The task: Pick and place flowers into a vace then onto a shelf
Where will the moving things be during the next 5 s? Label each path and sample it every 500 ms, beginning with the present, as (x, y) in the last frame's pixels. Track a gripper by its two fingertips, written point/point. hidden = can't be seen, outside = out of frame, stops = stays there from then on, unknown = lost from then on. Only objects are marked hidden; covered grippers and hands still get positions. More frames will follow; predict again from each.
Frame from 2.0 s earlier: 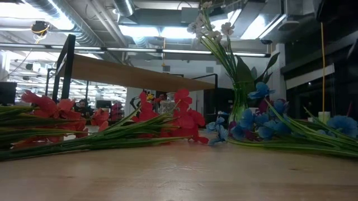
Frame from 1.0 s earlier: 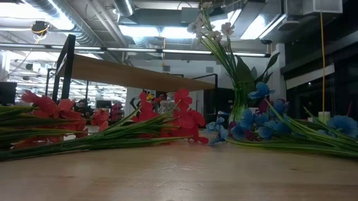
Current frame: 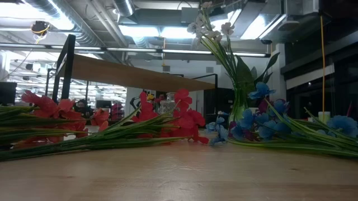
blue flower bunch: (291, 130) (291, 130) (291, 130) (291, 130) (289, 130) (285, 126) (299, 110) (296, 47) (281, 18) (277, 13) (271, 3)
robot's right gripper: outside outside outside outside (344, 170)/outside outside outside outside outside (327, 24)/(327, 25) (297, 10)/(297, 10)

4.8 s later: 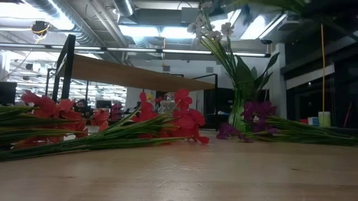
blue flower bunch: (271, 3) hidden hidden hidden (270, 5) (256, 6) (243, 11) (233, 19) (226, 27) (221, 34) (220, 38)
robot's left gripper: outside outside outside outside outside (164, 16)/(164, 16) outside stops
robot's right gripper: (300, 14)/(300, 15) (300, 11)/(300, 12) outside outside (261, 4)/(260, 5) (252, 6)/(252, 7) (237, 15)/(236, 15) (229, 29)/(229, 29) (225, 37)/(225, 38) (221, 51)/(221, 51) (220, 51)/(221, 52)

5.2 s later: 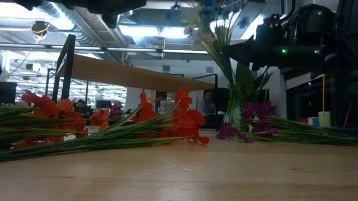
blue flower bunch: (220, 40) (221, 45) (224, 51) stops
robot's left gripper: (145, 1)/(145, 0) (145, 2)/(145, 1) (145, 2)/(145, 1) (145, 2)/(145, 1) (145, 2)/(145, 2) (145, 2)/(145, 2) (144, 5)/(144, 5) (145, 7)/(145, 7) stops
robot's right gripper: (220, 50)/(221, 53) (223, 53)/(224, 55) (234, 56)/(235, 58) (248, 55)/(247, 58) (266, 51)/(265, 52) (299, 59)/(299, 59) (334, 77)/(334, 78) (337, 73)/(330, 78) (332, 66)/(320, 77) (330, 114)/(320, 111) (316, 142)/(308, 138)

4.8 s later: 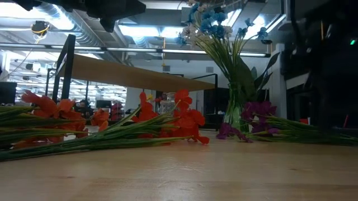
purple flower bunch: (280, 126) (280, 126) (280, 126) (282, 115) (281, 96) (273, 42) (267, 23) (261, 7) (253, 7) (243, 12) (238, 20)
robot's right gripper: (321, 134)/(313, 130) (316, 151)/(309, 147) (316, 151)/(312, 148) (314, 149)/(314, 149) (313, 106)/(312, 106) (291, 58)/(291, 58) (266, 10)/(266, 11) (252, 3)/(251, 4) (249, 3)/(249, 4) (237, 7)/(237, 8) (228, 23)/(228, 24)

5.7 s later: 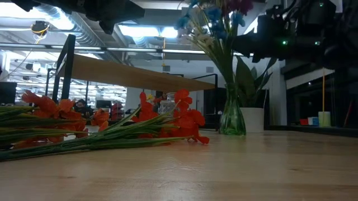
purple flower bunch: (231, 32) (229, 38) (228, 42) (229, 44) (229, 44) (229, 44) (229, 44) (229, 44) (228, 47) (228, 49) (228, 51)
robot's right gripper: (221, 43)/(221, 43) (219, 51)/(219, 51) (219, 58)/(219, 58) (221, 66)/(222, 67) (230, 60)/(231, 63) (231, 64)/(231, 66) (230, 68)/(230, 70) (228, 70)/(229, 71) (229, 74)/(229, 75) (227, 85)/(227, 85) (227, 81)/(227, 81)

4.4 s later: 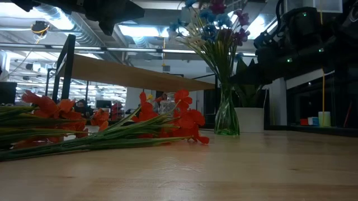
robot's left gripper: (144, 13)/(144, 13) (144, 13)/(144, 13) (144, 13)/(143, 13) (141, 17)/(141, 17) (136, 21)/(136, 21) (126, 36)/(126, 36) (123, 43)/(123, 43) (122, 62)/(123, 61) (111, 82)/(123, 75) (81, 136)/(93, 140) (86, 139)/(99, 144)
robot's right gripper: (227, 84)/(227, 84) (226, 82)/(227, 83) (233, 79)/(234, 80) (247, 69)/(247, 71) (258, 59)/(258, 59) (266, 70)/(266, 70) (266, 79)/(265, 79) stops

